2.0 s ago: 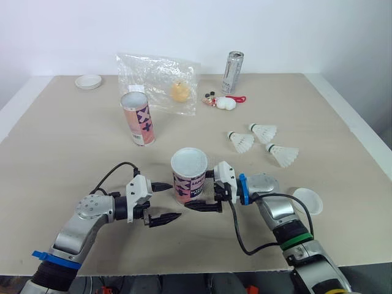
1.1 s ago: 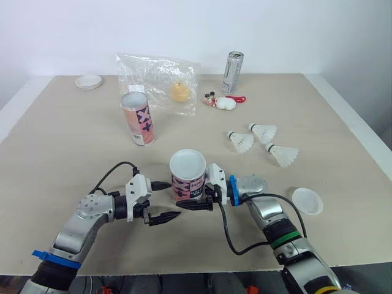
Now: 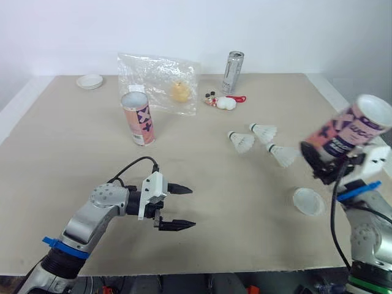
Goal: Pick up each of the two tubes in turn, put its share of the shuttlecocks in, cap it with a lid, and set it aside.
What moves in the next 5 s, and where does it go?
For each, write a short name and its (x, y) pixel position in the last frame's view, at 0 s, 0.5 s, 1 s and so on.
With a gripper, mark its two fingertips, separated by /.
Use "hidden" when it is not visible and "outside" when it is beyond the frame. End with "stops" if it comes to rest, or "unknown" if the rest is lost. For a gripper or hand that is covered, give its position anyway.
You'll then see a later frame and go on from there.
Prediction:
pink shuttlecock tube: (347, 130) (359, 160) (359, 159) (358, 161) (357, 163) stops
left gripper: (193, 192)/(196, 224) (195, 190)/(198, 222) (199, 177)/(209, 208) (203, 177)/(211, 210) (205, 177)/(212, 210) (206, 176)/(212, 207) (186, 164)/(199, 188) (157, 155)/(177, 168) (130, 148)/(156, 153) (130, 140)/(155, 144) (131, 134)/(156, 137)
right gripper: (322, 137)/(301, 143) (341, 163)/(320, 167) (341, 162)/(320, 167) (342, 165)/(318, 170) (344, 178)/(318, 180) (347, 196)/(319, 195) (280, 177)/(264, 193) (224, 162)/(217, 187) (200, 154)/(194, 179) (198, 152)/(190, 175) (197, 150)/(189, 173)

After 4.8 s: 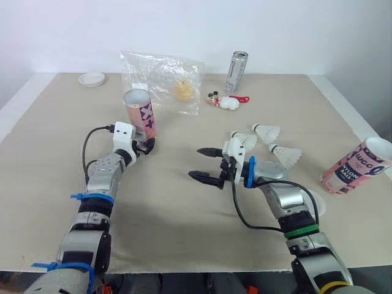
pink shuttlecock tube: (141, 116) (143, 116) (141, 116) (169, 154) (185, 174) (185, 173) (186, 172) (186, 169) (186, 166) stops
white shuttlecock: (242, 142) (242, 142) (242, 142) (242, 142) (242, 142) (242, 142) (244, 142) (236, 139) (225, 137) (206, 140) hidden
left gripper: (129, 135)/(154, 138) (134, 132)/(159, 135) (134, 130)/(156, 134) (163, 158)/(171, 177) (172, 180)/(170, 197) (172, 179)/(171, 197) (173, 179)/(171, 197) (174, 177)/(173, 195) (175, 175)/(174, 193) stops
right gripper: (197, 151)/(188, 173) (198, 149)/(189, 173) (198, 149)/(189, 173) (228, 149)/(213, 170) (249, 142)/(228, 151) (246, 141)/(225, 146) (245, 138)/(232, 142) (236, 141)/(229, 146) (227, 143)/(224, 150) (223, 138)/(214, 153) (267, 123)/(249, 145)

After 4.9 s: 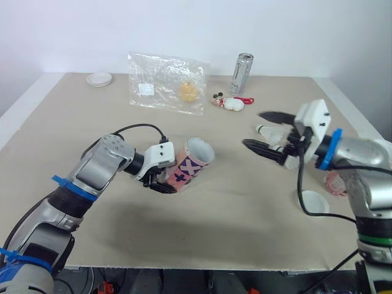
white shuttlecock: (284, 155) (284, 155) (287, 155) (276, 146) (253, 125) (208, 141) (200, 146) stops
white shuttlecock: (269, 134) (269, 134) (269, 134) (269, 134) (269, 134) (269, 134) (269, 134) (269, 134) (269, 134) (269, 133) (257, 119)
right gripper: (258, 115)/(242, 142) (296, 152)/(274, 159) (292, 157)/(274, 162) (282, 152)/(275, 153) (259, 132)/(256, 136) (219, 148)/(216, 153) (254, 97)/(237, 126) (272, 129)/(251, 138) (271, 130)/(249, 134) (266, 131)/(257, 134) (255, 123)/(251, 126)

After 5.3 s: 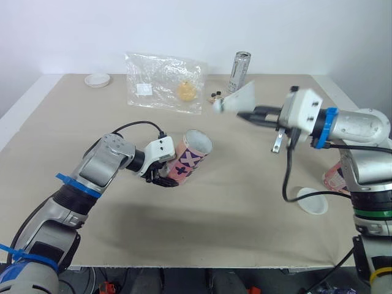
pink shuttlecock tube: (189, 157) (190, 157) (191, 158) (192, 160) (193, 162) (195, 160) (199, 160) (203, 162) (201, 167) (201, 172) (203, 173)
white shuttlecock: (238, 101) (211, 129) (200, 143) (204, 149) hidden hidden (206, 147) (204, 146) (202, 156) (202, 163) (203, 164)
left gripper: (178, 168)/(179, 184) (179, 167)/(180, 184) (179, 168)/(180, 184) (180, 167)/(179, 184) (180, 168)/(179, 184) (182, 168)/(182, 184) (188, 168)/(190, 186) (203, 172)/(209, 192) (202, 174)/(208, 193) (202, 176)/(208, 196) (203, 178)/(209, 199)
right gripper: (241, 111)/(236, 114) (216, 128)/(217, 139) (216, 103)/(214, 133) (212, 119)/(209, 138) (196, 153)/(196, 157) (194, 151)/(194, 154) (204, 139)/(205, 143) (222, 128)/(222, 131) (248, 149)/(244, 160) (280, 173)/(276, 193) (301, 190)/(298, 217)

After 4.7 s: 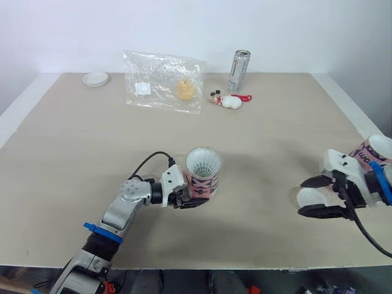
translucent white plastic lid: (313, 202) (313, 202) (310, 200) (304, 198) (270, 162) (232, 134) (215, 144) (206, 151) (207, 154) stops
right gripper: (300, 185)/(298, 212) (302, 195)/(298, 221) (302, 201)/(297, 222) (300, 204)/(297, 212) (272, 170)/(271, 175) (239, 145)/(241, 150) (226, 155)/(228, 159) (217, 161)/(219, 165) (218, 164)/(220, 167) (211, 151)/(220, 165) (204, 135)/(218, 158)

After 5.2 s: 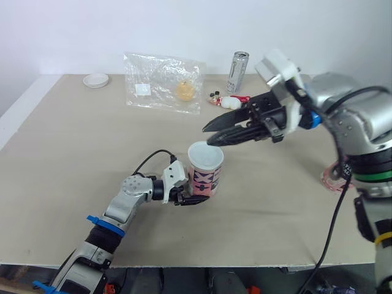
left gripper: (205, 176)/(209, 197) (205, 176)/(209, 197) (205, 176)/(209, 197) (204, 176)/(209, 197) (204, 176)/(208, 197) (203, 176)/(208, 196) (197, 175)/(202, 198) (187, 175)/(194, 201) (180, 176)/(187, 205) (180, 179)/(188, 208) (176, 181)/(185, 211)
right gripper: (202, 130)/(207, 143) (194, 146)/(194, 150) (197, 154)/(197, 157) (197, 156)/(197, 160) (194, 157)/(195, 161) (218, 145)/(217, 152) (230, 146)/(227, 159) (222, 162)/(217, 182) (213, 175)/(206, 201) (202, 175)/(194, 202) (195, 175)/(187, 202)

